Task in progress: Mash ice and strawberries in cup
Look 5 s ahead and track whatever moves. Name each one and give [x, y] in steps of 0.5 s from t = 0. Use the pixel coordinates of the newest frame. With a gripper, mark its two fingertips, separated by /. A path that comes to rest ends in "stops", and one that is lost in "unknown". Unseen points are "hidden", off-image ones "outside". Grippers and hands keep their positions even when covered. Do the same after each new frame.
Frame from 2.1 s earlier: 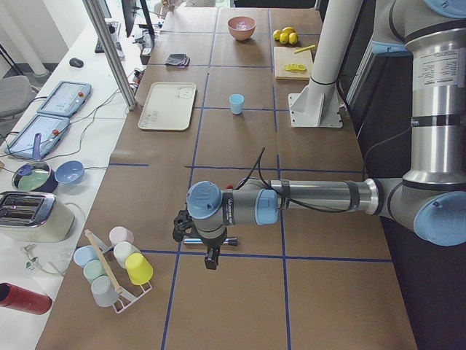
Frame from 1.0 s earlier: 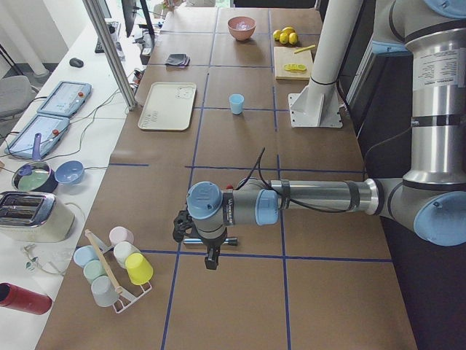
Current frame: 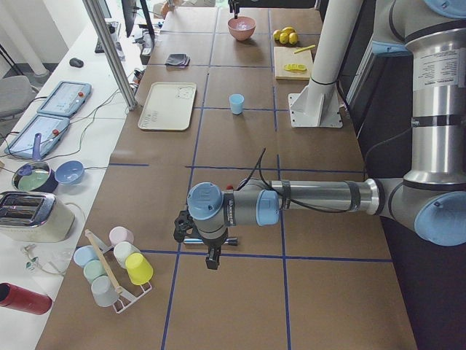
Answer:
clear ice cube: [240, 27] [240, 27] [240, 27] [240, 27] [240, 27] [235, 25] [228, 22] [222, 19] [224, 37] [230, 61] [236, 85]
robot's right gripper: [236, 21]/[232, 15] [239, 25]/[235, 20] [240, 28]/[235, 23] [240, 29]/[236, 23] [240, 29]/[238, 26] [240, 29]/[238, 26] [235, 22]/[233, 20] [221, 19]/[219, 17] [217, 37]/[216, 35] [223, 61]/[222, 58] [235, 90]/[234, 86]

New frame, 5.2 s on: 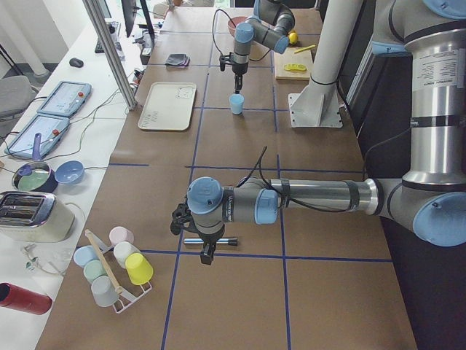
robot's right gripper: [238, 94]/[237, 90] [240, 97]/[240, 93] [239, 99]/[239, 95] [235, 96]/[234, 86] [224, 65]/[221, 56] [227, 37]/[222, 30] [238, 24]/[232, 18] [242, 26]/[236, 21] [243, 27]/[237, 23] [245, 29]/[240, 25] [247, 29]/[242, 26]

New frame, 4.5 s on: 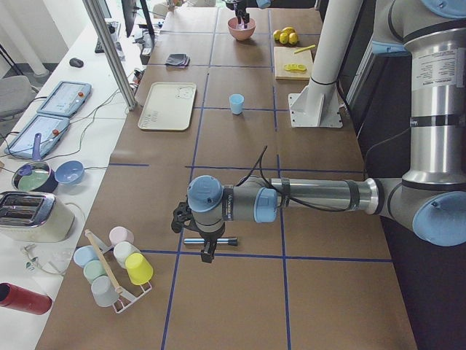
clear ice cube: [244, 28] [244, 28] [244, 27] [243, 26] [237, 22] [232, 31] [229, 52] [232, 73] [237, 90] hidden hidden
robot's right gripper: [245, 28]/[239, 24] [247, 29]/[241, 26] [246, 30]/[243, 27] [245, 29]/[243, 28] [238, 24]/[237, 23] [229, 27]/[228, 26] [227, 55]/[226, 53] [231, 73]/[230, 71] [238, 94]/[237, 91] [239, 100]/[238, 97] [237, 101]/[235, 91]

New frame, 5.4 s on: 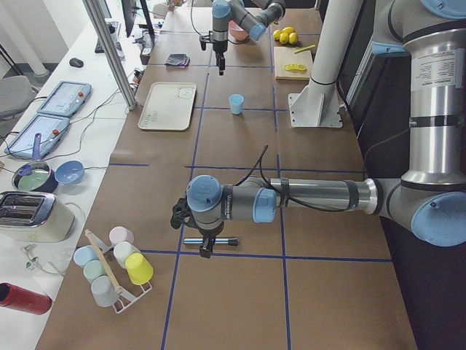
clear ice cube: hidden [243, 26] [243, 26] [243, 26] [243, 26] [243, 25] [244, 24] [244, 23] [237, 27] [230, 31] [224, 35]
robot's right gripper: [223, 80]/[221, 70] [215, 44]/[211, 37] [226, 24]/[220, 18] [239, 22]/[233, 17] [244, 23]/[238, 19] [246, 26]/[240, 22] [245, 25]/[241, 21] [244, 25]/[242, 23] [239, 21]/[237, 19] [227, 15]/[226, 13] [224, 38]/[223, 36]

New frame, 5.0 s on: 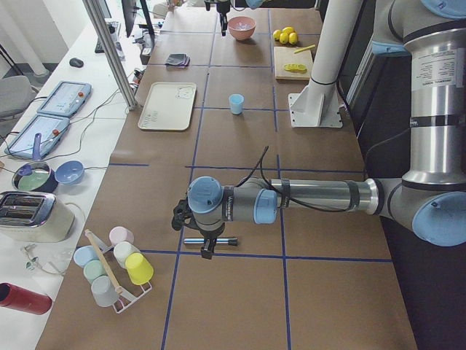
clear ice cube: [224, 35] [228, 58] [233, 82] [236, 93] hidden hidden hidden hidden hidden hidden hidden
robot's left gripper: [211, 252]/[218, 226] [211, 252]/[218, 226] [211, 253]/[219, 227] [211, 253]/[219, 227] [211, 252]/[218, 227] [209, 251]/[217, 226] [202, 243]/[212, 219] [193, 236]/[206, 213] [186, 228]/[201, 207] [195, 207]/[205, 187] [211, 191]/[216, 174]
robot's right gripper: [224, 39]/[223, 37] [226, 73]/[226, 71] [233, 92]/[234, 89] [237, 96]/[237, 93] [236, 98]/[237, 88] [220, 83]/[220, 73] [207, 51]/[205, 42] [211, 17]/[208, 11] [230, 5]/outside [237, 4]/outside [237, 3]/outside

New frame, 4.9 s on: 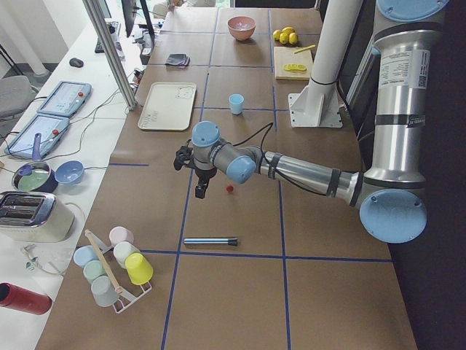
red strawberry: [229, 189] [229, 189] [229, 189] [230, 186] [231, 181] [233, 163] [235, 147] hidden hidden hidden hidden
robot's left gripper: [206, 194]/[212, 175] [222, 189]/[226, 173] [227, 195]/[232, 179] [228, 196]/[232, 181] [230, 188]/[231, 183] [235, 163]/[237, 158] [235, 126]/[236, 122] [236, 106]/[237, 101] [235, 95]/[235, 91] [235, 93]/[235, 89] [233, 95]/[233, 84]

